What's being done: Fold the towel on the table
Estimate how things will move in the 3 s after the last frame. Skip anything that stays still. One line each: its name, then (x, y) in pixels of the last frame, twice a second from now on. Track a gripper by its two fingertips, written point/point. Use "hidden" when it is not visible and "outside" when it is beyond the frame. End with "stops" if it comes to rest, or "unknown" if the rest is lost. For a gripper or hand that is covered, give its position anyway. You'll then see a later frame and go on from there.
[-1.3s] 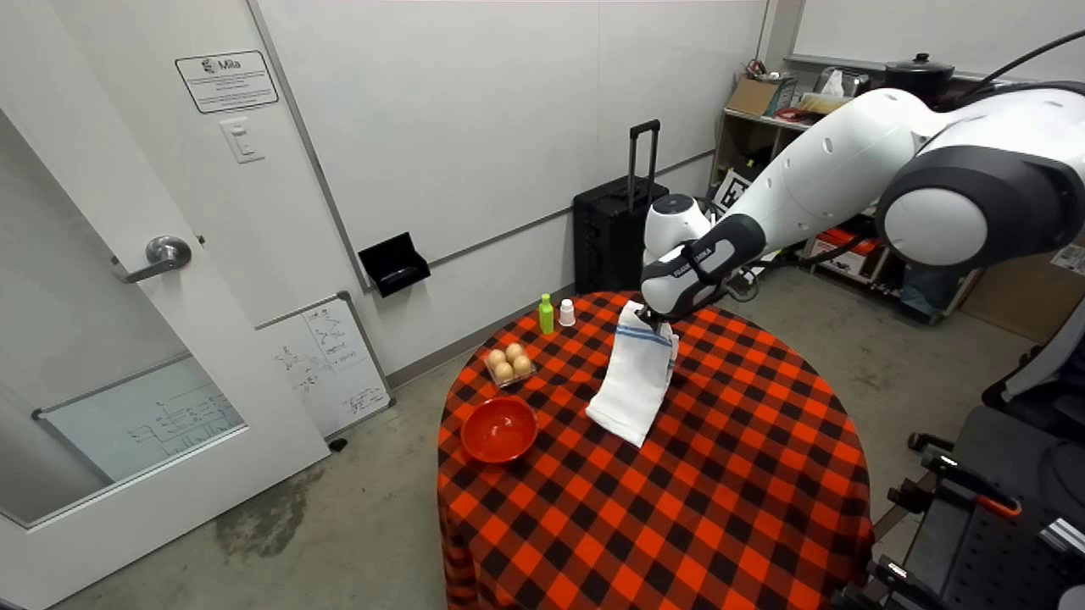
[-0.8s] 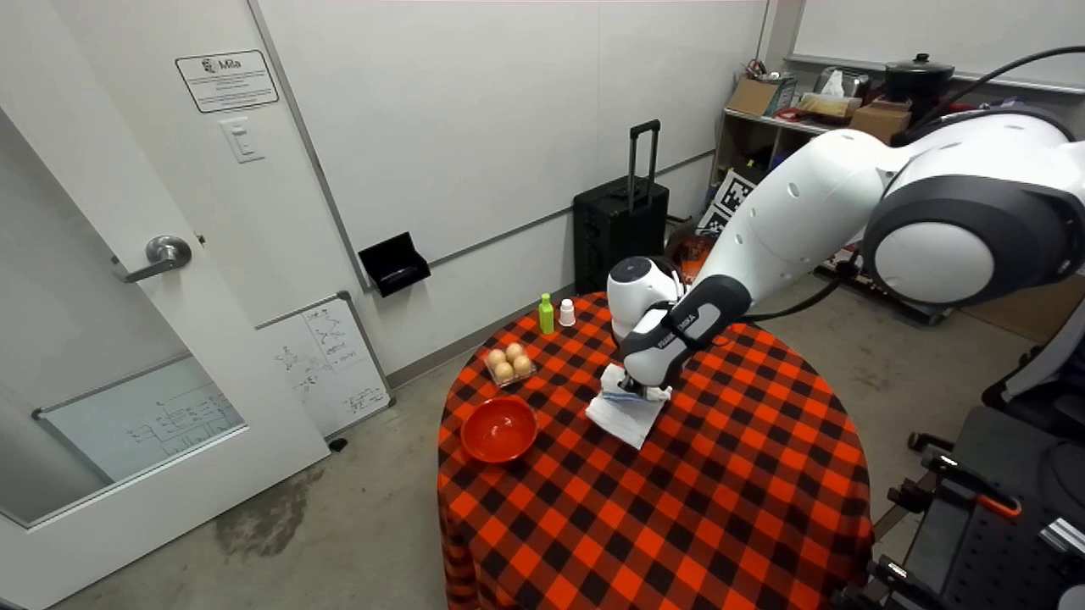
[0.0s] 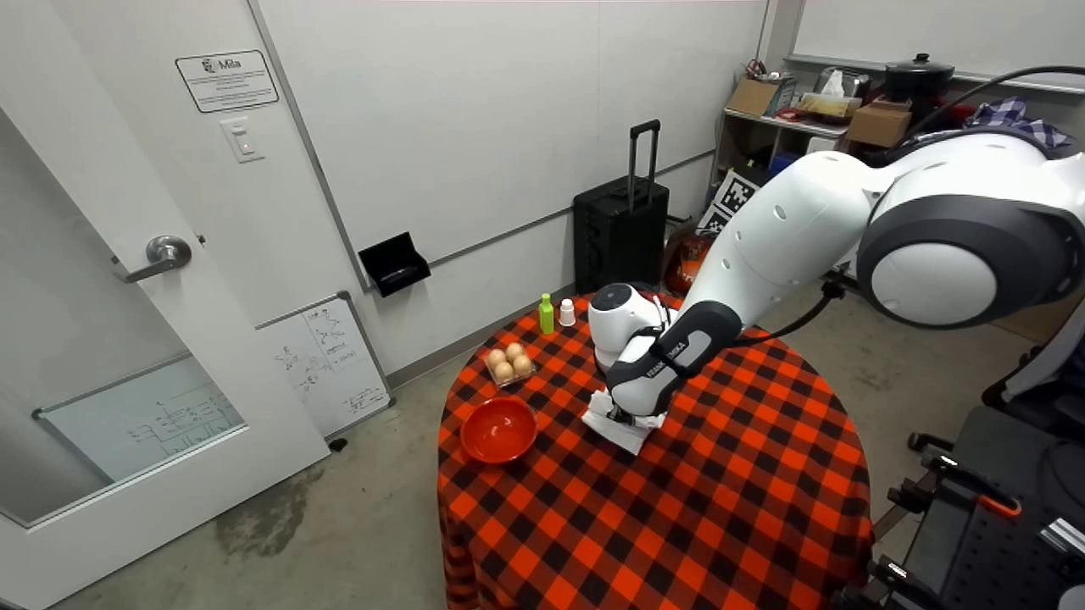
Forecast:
gripper: (632, 417)/(631, 421) (625, 421)/(623, 425) (625, 429)/(616, 441) (614, 409)/(588, 431) (677, 415)/(654, 442) (728, 415)/(707, 446) (764, 409)/(743, 443)

